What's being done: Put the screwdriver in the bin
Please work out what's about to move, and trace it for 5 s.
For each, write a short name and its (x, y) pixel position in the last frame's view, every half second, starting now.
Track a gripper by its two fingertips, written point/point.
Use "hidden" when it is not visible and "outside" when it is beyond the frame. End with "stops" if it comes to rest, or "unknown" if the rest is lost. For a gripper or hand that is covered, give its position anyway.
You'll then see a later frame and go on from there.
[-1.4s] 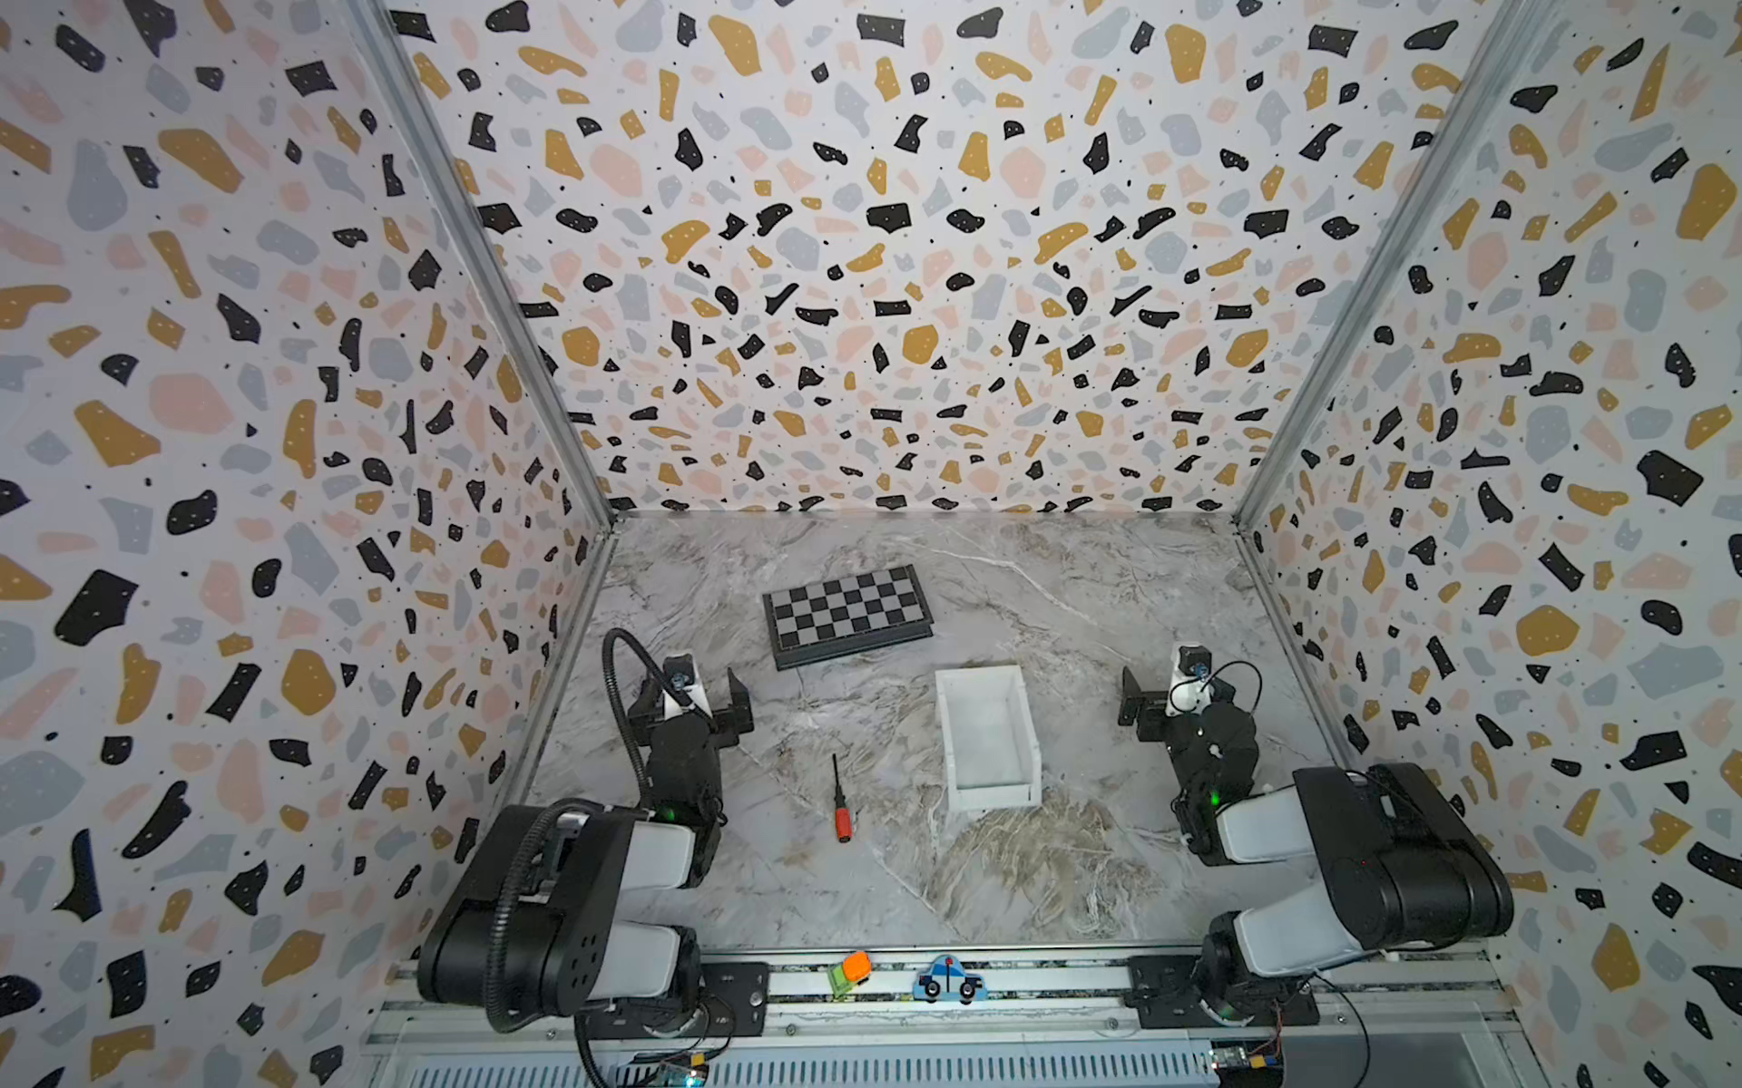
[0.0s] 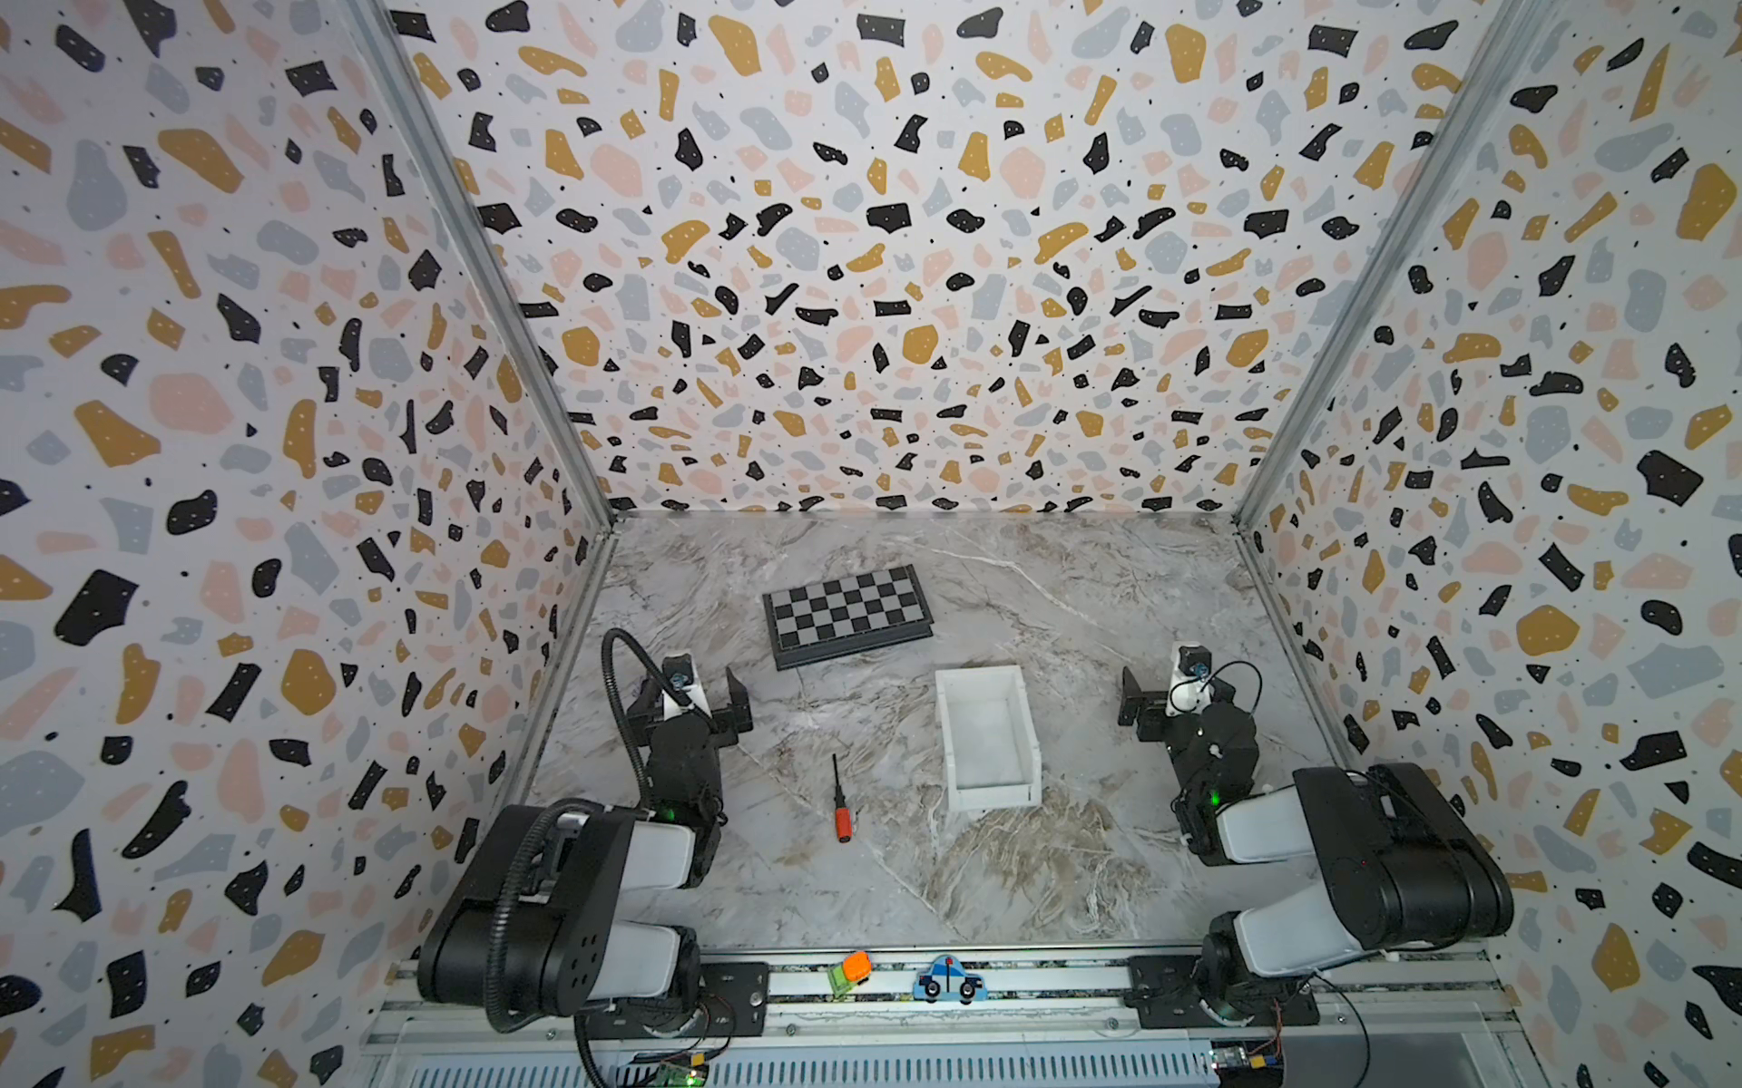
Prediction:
screwdriver with orange handle: (838, 802) (838, 802) (838, 802) (838, 802) (838, 802) (838, 802) (838, 802) (838, 802) (838, 802) (847, 790) (860, 772)
left gripper: (648, 680)/(732, 669) (686, 675)/(753, 678) (724, 669)/(774, 687) (762, 664)/(795, 696) (825, 745)/(863, 764) (827, 800)/(871, 808) (827, 819)/(860, 824) (829, 819)/(855, 822) (830, 819)/(852, 821) (839, 807)/(861, 809) (886, 764)/(908, 766)
right gripper: (1127, 666)/(1121, 713) (1111, 659)/(1112, 704) (1096, 652)/(1103, 694) (1081, 645)/(1094, 685) (1072, 669)/(1092, 710) (1089, 677)/(1108, 718) stops

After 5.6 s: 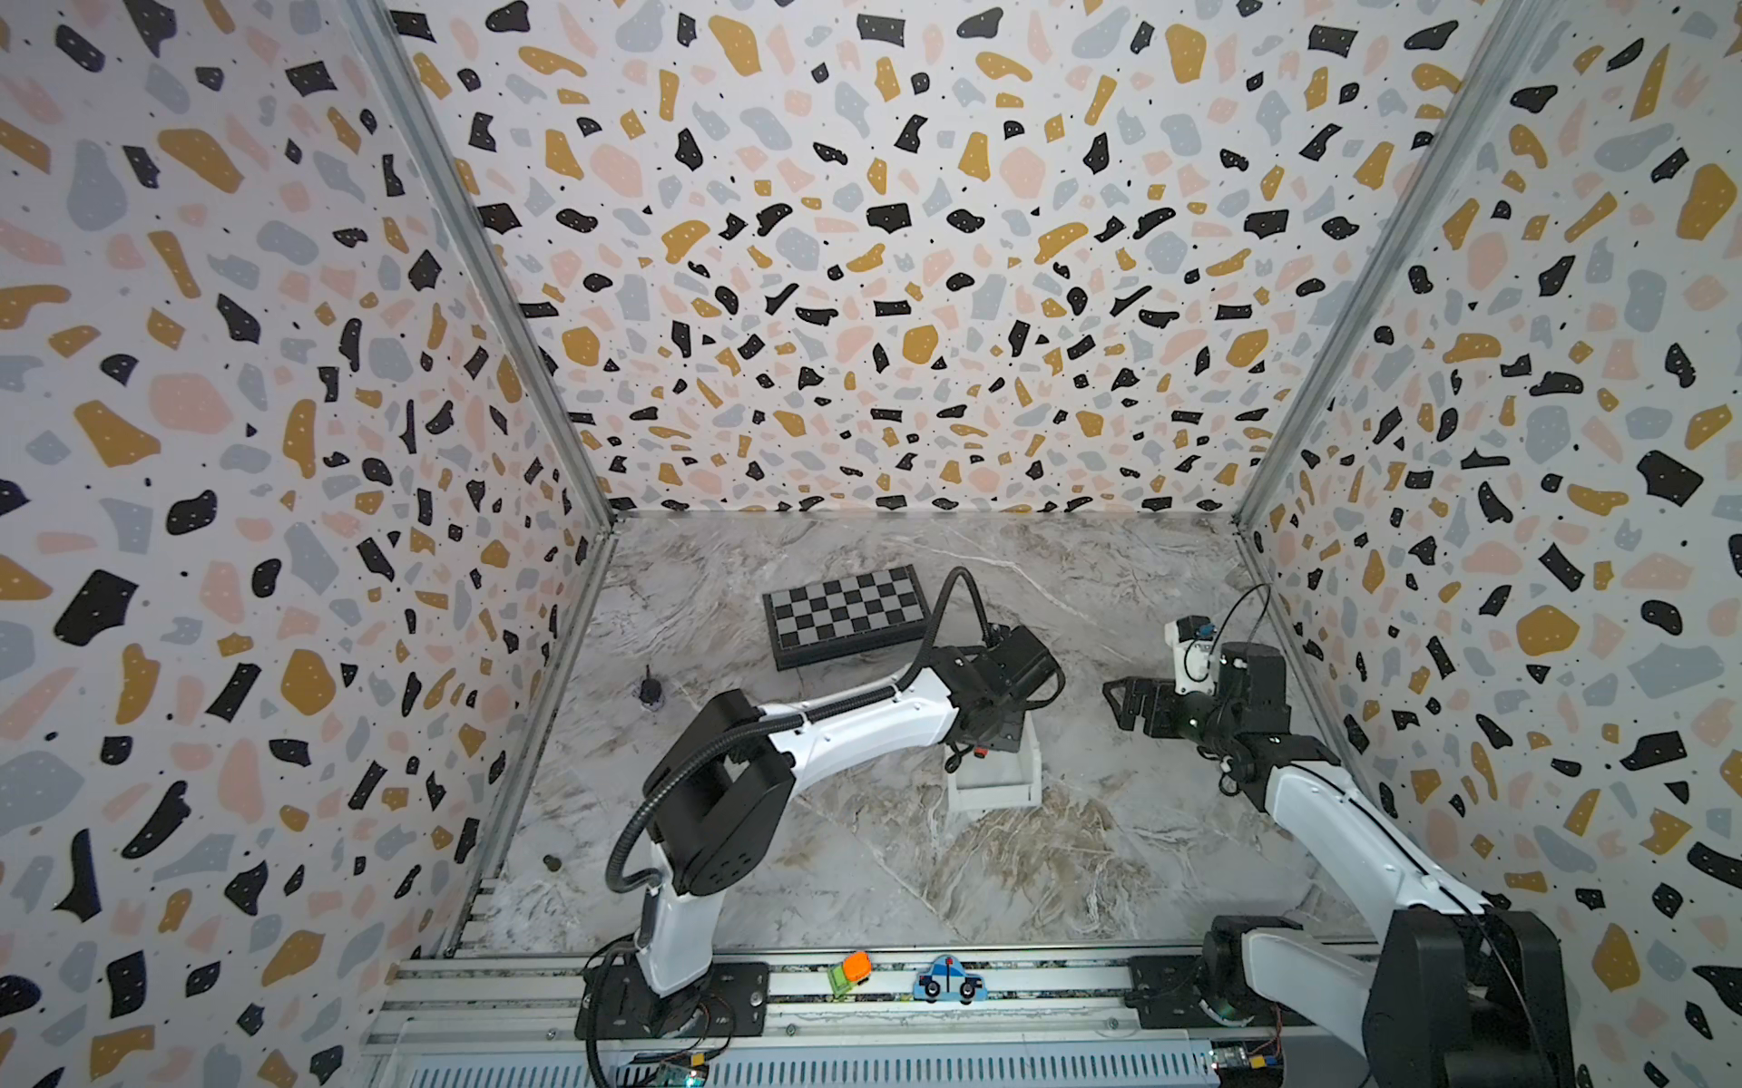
left gripper: (983, 743)/(1004, 745) (983, 759)/(1003, 764) (983, 767)/(1002, 772) (983, 769)/(1004, 775) (983, 770)/(1007, 775) (987, 756)/(1021, 761) (1012, 653)/(1050, 653) (767, 599)/(846, 604) (618, 661)/(716, 639) (642, 687)/(723, 682) (649, 685)/(734, 678)
right gripper: (1102, 683)/(1121, 726) (1105, 683)/(1123, 726) (1105, 683)/(1124, 726) (1105, 683)/(1124, 726) (1105, 683)/(1124, 726) (1105, 683)/(1124, 726) (1105, 683)/(1124, 723) (1113, 658)/(1130, 702) (1127, 637)/(1138, 688) (1129, 656)/(1133, 707) (1122, 670)/(1122, 718)

